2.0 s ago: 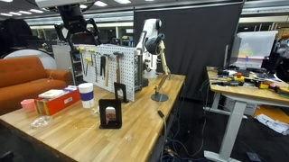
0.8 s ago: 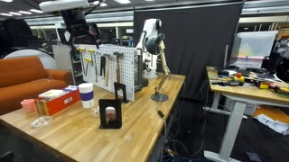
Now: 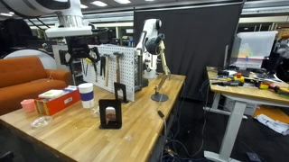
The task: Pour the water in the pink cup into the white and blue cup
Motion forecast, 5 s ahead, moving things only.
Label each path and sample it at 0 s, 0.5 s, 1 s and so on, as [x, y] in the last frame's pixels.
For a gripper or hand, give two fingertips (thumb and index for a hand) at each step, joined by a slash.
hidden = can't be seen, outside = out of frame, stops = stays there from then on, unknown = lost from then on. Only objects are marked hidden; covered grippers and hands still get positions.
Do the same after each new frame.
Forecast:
black robot gripper: [73, 74]/[97, 71] [70, 75]/[93, 73] [68, 77]/[90, 74] [63, 78]/[84, 76] [48, 79]/[70, 76] [38, 80]/[60, 76] [35, 80]/[57, 77] [26, 81]/[47, 78] [19, 82]/[39, 79] [17, 84]/[38, 80] [5, 93]/[27, 89]

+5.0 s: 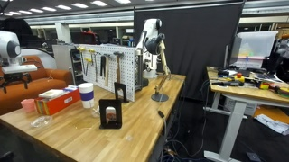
pink cup: [28, 105] [28, 105] [28, 105] [28, 105] [28, 105] [30, 105] [29, 104] [30, 95] [38, 76] [43, 70] [43, 71]
black robot gripper: [5, 93]/[27, 89] [13, 97]/[33, 92] [15, 100]/[34, 95] [17, 103]/[35, 98] [19, 106]/[36, 101] [23, 103]/[30, 101] [25, 101]/[28, 100] [26, 92]/[29, 91] [34, 74]/[37, 73] [39, 68]/[41, 67] [39, 69]/[42, 68]

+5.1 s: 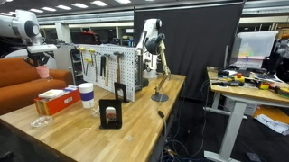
pink cup: [43, 72] [59, 71] [65, 71] [67, 70] [71, 69] [75, 68] [79, 69] [82, 71] [81, 71] [79, 73] [79, 73]
black robot gripper: [39, 69]/[42, 68] [55, 69]/[58, 68] [61, 68]/[63, 68] [63, 68]/[66, 67] [67, 67]/[70, 66] [72, 66]/[74, 65] [75, 66]/[78, 66] [79, 68]/[82, 67] [78, 68]/[81, 68] stops

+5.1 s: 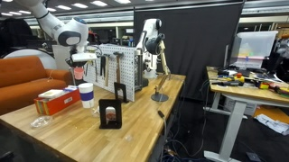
pink cup: [79, 73] [77, 73] [81, 69] [82, 68] [82, 68] [83, 67] [84, 67] [85, 67] [84, 67] [82, 66] [81, 66]
black robot gripper: [77, 70]/[79, 69] [76, 69]/[79, 69] [79, 65]/[82, 66] [81, 65]/[83, 65] [81, 64]/[84, 65] [82, 63]/[85, 64] [83, 63]/[86, 64] [84, 63]/[86, 64] [83, 63]/[86, 64] [81, 63]/[84, 63] [80, 62]/[82, 63]

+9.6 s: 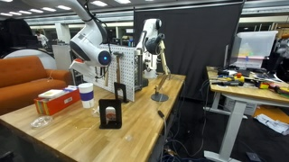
pink cup: [79, 63] [79, 63] [79, 63] [80, 64] [80, 68] [74, 76] [71, 88] [74, 101] [71, 111] [63, 116] [63, 116]
white pegboard with tools: [106, 72] [106, 72] [106, 72] [106, 72] [106, 72] [105, 72] [104, 72] [101, 73] [95, 76] [89, 80] [92, 81]
grey plastic crate: [121, 68] [121, 68] [121, 68] [121, 68] [121, 68] [120, 67] [118, 66] [114, 65] [105, 63] [92, 62] [93, 62]
orange box: [57, 100] [57, 100] [57, 100] [57, 100] [57, 100] [57, 100] [57, 100] [57, 100] [57, 101] [59, 100] [63, 99]
wooden-handled hammer: [118, 68] [118, 68] [118, 68] [118, 68] [118, 68] [117, 69] [115, 70] [111, 72] [107, 80] [106, 97] [112, 108]
black robot gripper: [80, 59]/[82, 61] [80, 59]/[82, 60] [80, 59]/[82, 60] [81, 60]/[82, 61] [80, 64]/[82, 65] [74, 72]/[76, 73] [70, 83]/[74, 84] [72, 95]/[78, 95] [73, 102]/[81, 103] stops
human hand on the right: outside outside outside outside outside outside outside outside outside [47, 83]/[50, 72] [51, 77]/[54, 72]

